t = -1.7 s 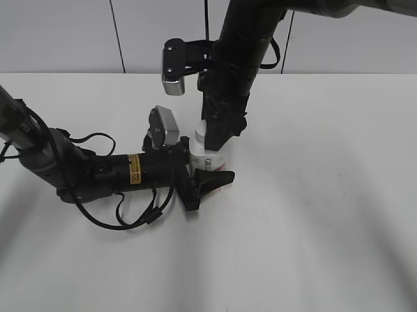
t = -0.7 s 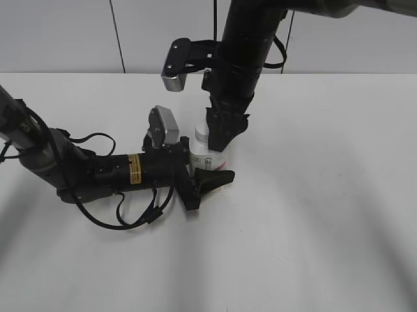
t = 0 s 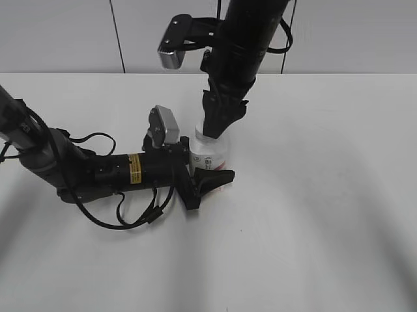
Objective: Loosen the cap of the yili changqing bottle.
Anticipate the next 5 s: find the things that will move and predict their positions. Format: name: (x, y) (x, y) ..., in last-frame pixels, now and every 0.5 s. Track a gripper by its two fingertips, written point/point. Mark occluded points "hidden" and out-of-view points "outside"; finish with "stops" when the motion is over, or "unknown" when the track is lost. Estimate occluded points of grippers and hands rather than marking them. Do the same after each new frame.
robot's right gripper: (211, 134)/(213, 112) (211, 126)/(230, 111) (192, 124)/(220, 119) (198, 120)/(229, 120) (194, 123)/(225, 124) (191, 123)/(221, 124) (191, 127)/(221, 128) (194, 133)/(221, 133) (198, 135)/(220, 130) (205, 139)/(213, 124) (209, 140)/(209, 122)

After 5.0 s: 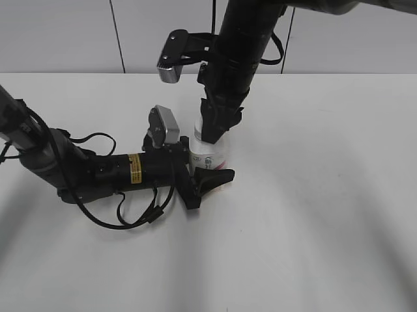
robot's right gripper: (209, 140)/(209, 122) (208, 140)/(207, 122) (208, 140)/(207, 123) (205, 146)/(205, 122) (208, 146)/(208, 121) (209, 144)/(211, 119) (206, 130)/(216, 107) (200, 124)/(227, 111) (194, 115)/(228, 112) (190, 111)/(225, 110) (190, 117)/(225, 117)

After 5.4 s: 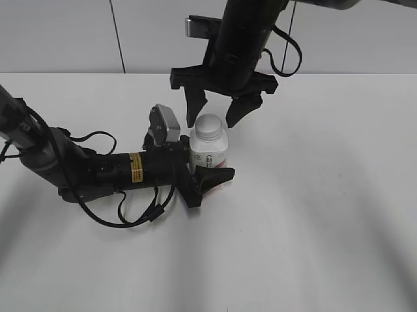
white bottle cap: (208, 123) (209, 123) (209, 124) (210, 124) (209, 124) (209, 124) (209, 121) (210, 117) (222, 118) (270, 133) (317, 149)
robot's right gripper: (191, 124)/(226, 124) (192, 130)/(227, 129) (192, 131)/(226, 130) (197, 131)/(221, 131) (200, 135)/(219, 126) (207, 138)/(213, 122) (209, 139)/(211, 121) (210, 137)/(212, 119) (216, 123)/(221, 106) (267, 102)/(287, 96) (305, 152)/(326, 151)

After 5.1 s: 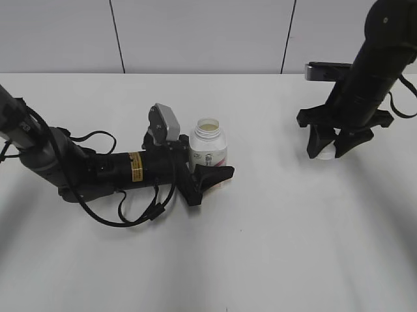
white bottle cap: (325, 151) (340, 175) (338, 172) (336, 172) stops
robot's left gripper: (223, 154)/(232, 171) (223, 154)/(232, 171) (223, 154)/(232, 171) (223, 154)/(232, 171) (223, 154)/(232, 171) (219, 154)/(230, 173) (220, 152)/(231, 172) (220, 138)/(232, 159) (224, 115)/(236, 136) (220, 36)/(237, 59) (88, 9)/(119, 34)
robot's right gripper: (311, 155)/(332, 155) (327, 179)/(348, 179) (325, 174)/(346, 174) (320, 173)/(350, 173) (321, 171)/(351, 171) (321, 172)/(351, 171) (321, 171)/(351, 171) (323, 161)/(353, 160) (318, 133)/(348, 135) (321, 102)/(352, 104) (322, 79)/(354, 81)

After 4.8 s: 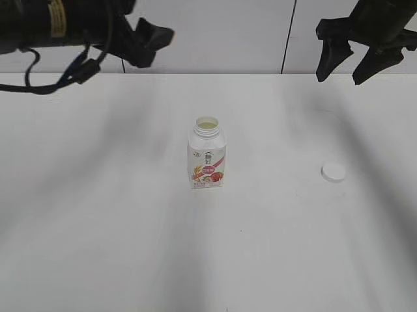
robot's left gripper: (142, 6)/(168, 30) (13, 68)/(50, 86) (22, 91)/(61, 93) (20, 102)/(58, 102) (7, 89)/(46, 90) outside outside stops
robot's right gripper: (322, 79)/(354, 82) (322, 78)/(354, 80) (326, 72)/(358, 74) (364, 61)/(400, 60) (408, 100)/outside outside outside stops

